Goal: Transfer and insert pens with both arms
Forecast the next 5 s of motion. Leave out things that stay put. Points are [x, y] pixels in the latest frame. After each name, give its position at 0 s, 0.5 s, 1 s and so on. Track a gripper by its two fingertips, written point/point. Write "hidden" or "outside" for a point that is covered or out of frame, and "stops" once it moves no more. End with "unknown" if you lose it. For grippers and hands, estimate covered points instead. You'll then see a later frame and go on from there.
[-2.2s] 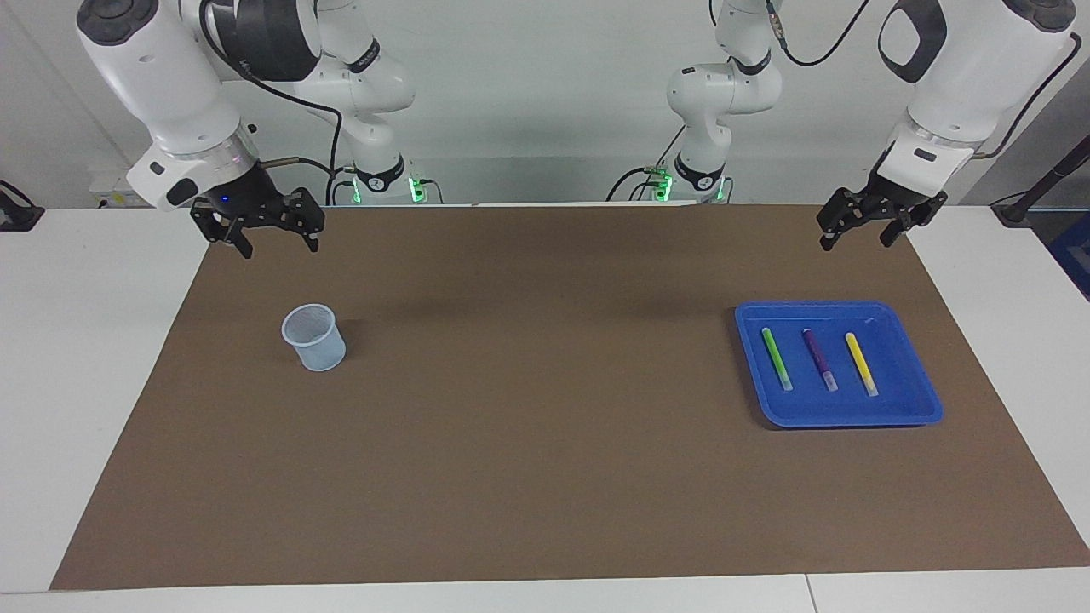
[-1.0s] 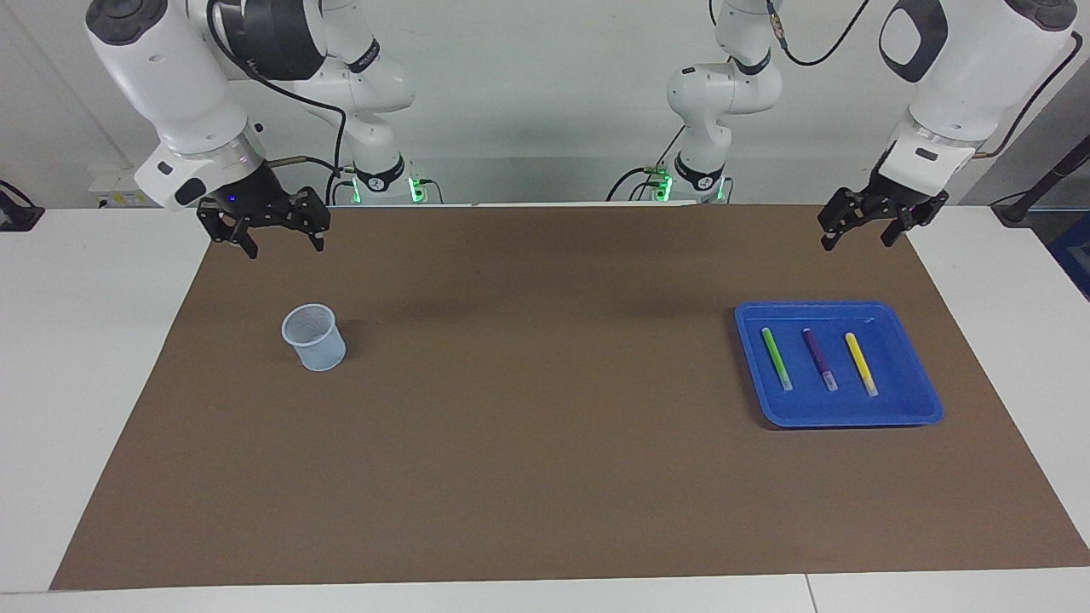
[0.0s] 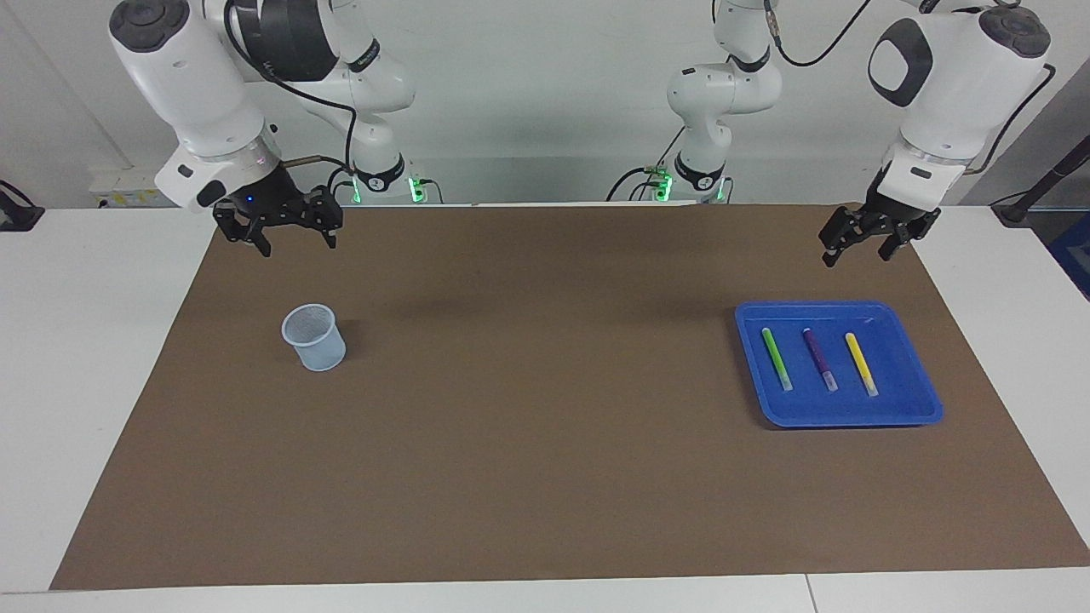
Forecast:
robot's left gripper: [831, 263]/[883, 257] [811, 285]/[861, 279] [798, 316]/[845, 310] [789, 340]/[835, 334] [780, 367]/[823, 361] [776, 377]/[815, 372] [774, 379]/[809, 374] [774, 379]/[804, 374] [781, 375]/[789, 373] [781, 374]/[789, 373] [790, 368]/[798, 367]
robot's right gripper: [271, 253]/[331, 245] [294, 258]/[352, 248] [316, 266]/[372, 255] [341, 277]/[395, 267] [359, 283]/[411, 273] [367, 288]/[419, 279] [392, 281]/[443, 273] [425, 279]/[472, 272] [447, 278]/[494, 272] [448, 278]/[494, 272] [455, 273]/[499, 271]

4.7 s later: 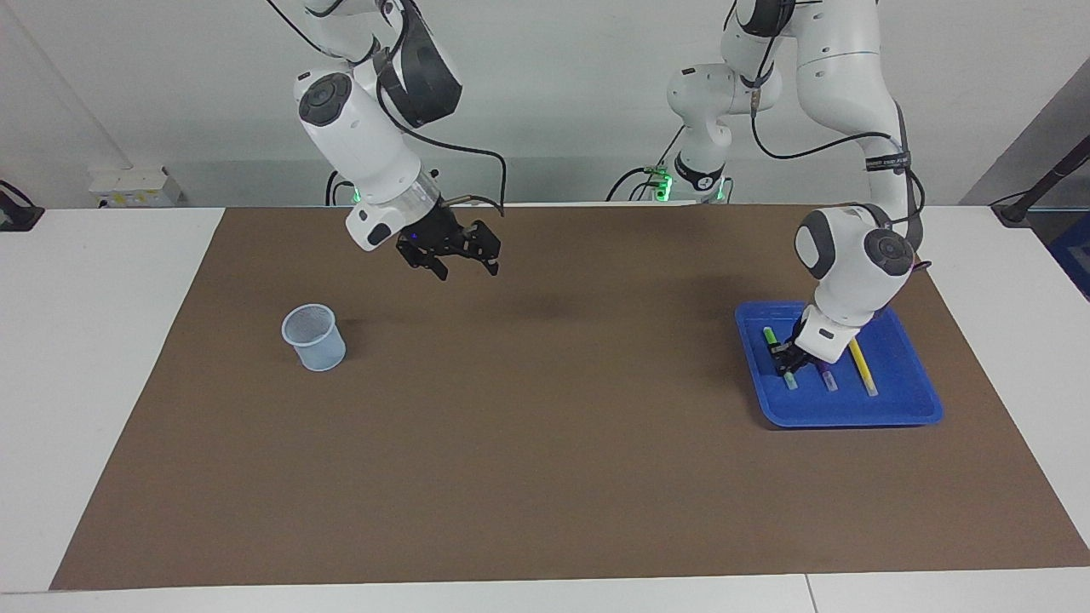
green pen: [780, 358] [793, 350] [801, 334] [803, 319] [778, 299] [747, 286] [697, 272] [691, 270] [687, 267] stops
robot's left gripper: [782, 372]/[790, 371] [796, 368]/[804, 367] [818, 352]/[824, 349] [816, 335]/[820, 330] [799, 312]/[799, 305] [749, 297]/[747, 290] [712, 286]/[710, 279] [705, 284]/[703, 277] [699, 280]/[697, 272] stops
robot's right gripper: [450, 276]/[496, 272] [456, 272]/[500, 272] [458, 270]/[501, 272] [461, 269]/[504, 270] [484, 271]/[523, 270] [544, 254]/[576, 257] [609, 230]/[633, 236] [634, 231]/[654, 235] [648, 251]/[667, 255] [657, 247]/[674, 250] [661, 254]/[673, 257]

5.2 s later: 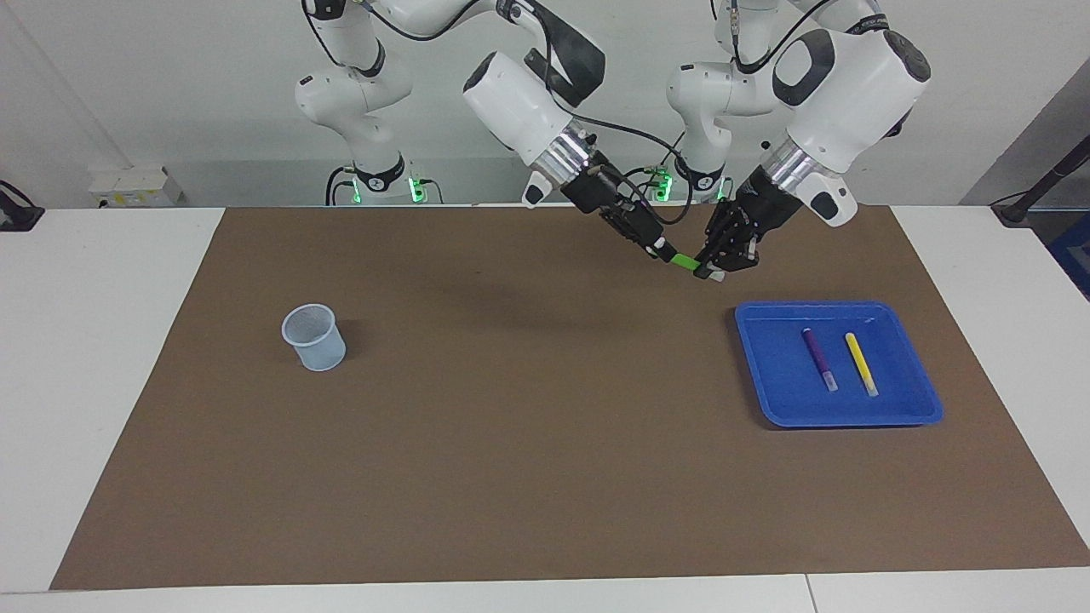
green pen: [685, 262] [688, 262] [688, 262] [687, 263] [673, 267] [615, 273] [522, 283] [417, 291] [330, 278] [304, 287] [300, 309]
robot's left gripper: [700, 276]/[698, 269] [703, 277]/[700, 269] [703, 276]/[701, 269] [707, 281]/[698, 254] [706, 281]/[701, 251] [728, 259]/[744, 240] [773, 257]/[801, 253] [801, 278]/[831, 276] [819, 309]/[851, 307] [826, 331]/[858, 329] [828, 348]/[860, 346]
robot's right gripper: [662, 256]/[672, 258] [665, 258]/[670, 259] [665, 258]/[670, 259] [663, 260]/[667, 261] [655, 265]/[661, 265] [604, 276]/[612, 274] [514, 288]/[524, 286] [408, 301]/[418, 298] [324, 284]/[334, 280] [290, 303]/[301, 298] [293, 311]/[303, 306]

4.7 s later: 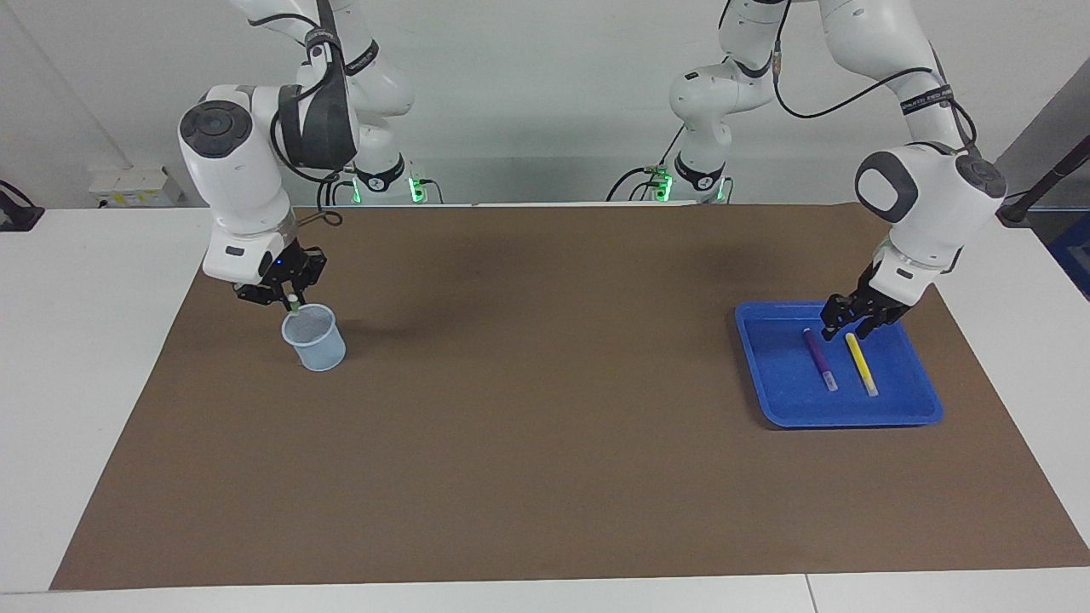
green pen: [293, 300] [304, 315] [316, 331] [317, 343] stops
purple pen: [819, 359] [819, 359] [819, 359] [819, 359] [819, 359] [819, 359] [820, 359] [821, 358] [825, 348] [830, 335] [812, 319]
robot's left gripper: [829, 338]/[860, 336] [828, 354]/[859, 352] [822, 372]/[852, 369] [821, 374]/[852, 371] [815, 373]/[845, 371] [814, 371]/[841, 369] [820, 368]/[833, 367] [821, 368]/[829, 367] [827, 362]/[834, 361] [831, 343]/[838, 341] [807, 325]/[810, 320]
robot's right gripper: [290, 308]/[300, 303] [296, 315]/[307, 310] [308, 322]/[321, 316] [295, 326]/[336, 308] [329, 319]/[381, 300] [377, 306]/[428, 293] [398, 290]/[447, 278] [417, 282]/[464, 272] [421, 279]/[467, 272] [436, 272]/[480, 268] [444, 269]/[485, 267]

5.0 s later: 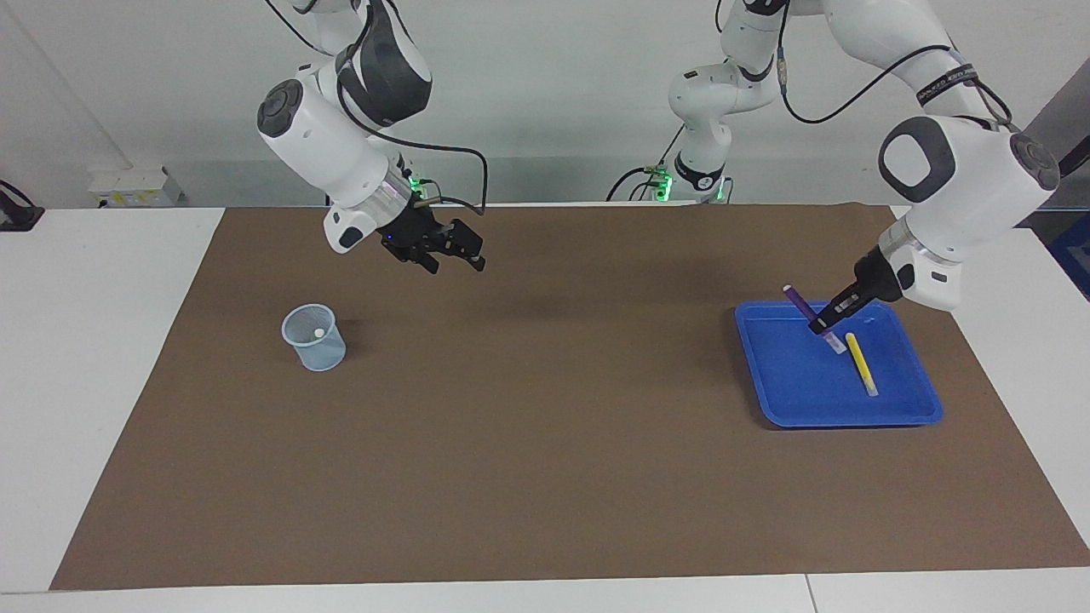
purple pen: [814, 320] [783, 301] [746, 289] [710, 277] [687, 269] [672, 261] stops
robot's left gripper: [808, 326]/[812, 321] [789, 313]/[788, 307] [751, 289]/[747, 281] [718, 288]/[712, 281] [694, 279]/[688, 272] [678, 272]/[673, 265] [675, 267]/[670, 260] [676, 267]/[671, 260] [677, 267]/[671, 261] [677, 268]/[672, 261] [684, 271]/[668, 249]
robot's right gripper: [443, 269]/[484, 267] [469, 271]/[505, 269] [531, 264]/[564, 262] [555, 256]/[586, 254] [600, 250]/[633, 243] [628, 250]/[661, 244] [648, 252]/[679, 245] [656, 259]/[671, 257] [657, 262]/[665, 261] stops

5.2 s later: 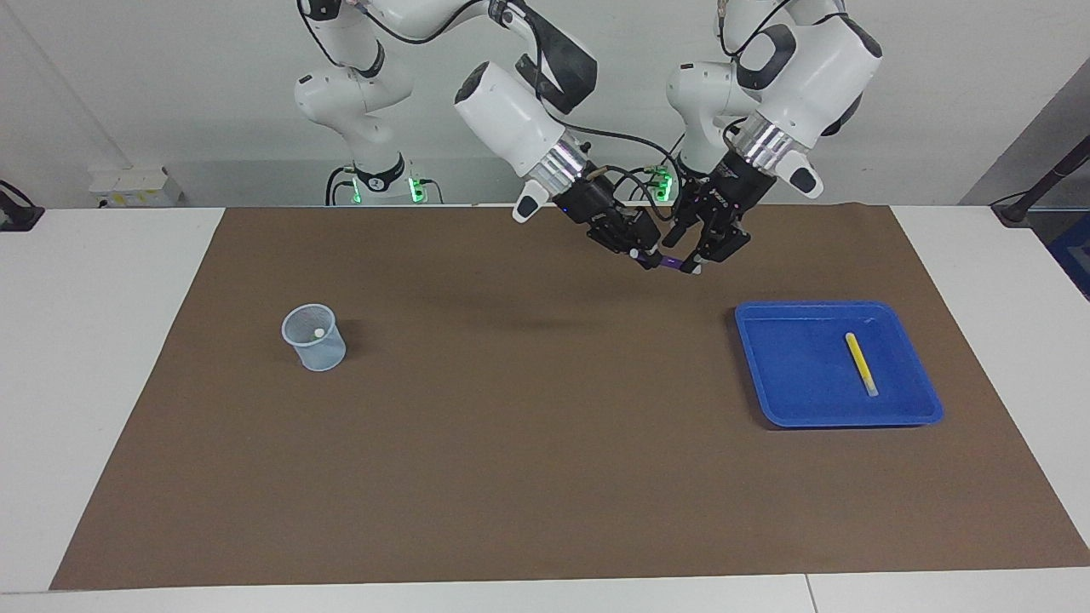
purple pen: [666, 261] [601, 274] [533, 277] [477, 273] [323, 284] [313, 306] [320, 332] [320, 341] stops
robot's left gripper: [691, 271]/[669, 239] [750, 270]/[739, 243] [790, 266]/[802, 247] [826, 284]/[858, 272] [845, 315]/[882, 308] [854, 335]/[895, 330] [851, 354]/[891, 349] [855, 364]/[894, 359] [856, 372]/[891, 368] [851, 375]/[886, 371] [857, 376]/[881, 373]
robot's right gripper: [651, 267]/[659, 266] [596, 282]/[606, 280] [521, 290]/[532, 288] [427, 276]/[438, 272] [314, 299]/[326, 293] [315, 317]/[326, 311] [328, 330]/[339, 324] [309, 321]/[342, 304] [319, 281]/[369, 255] [369, 265]/[418, 252] [375, 263]/[424, 251]

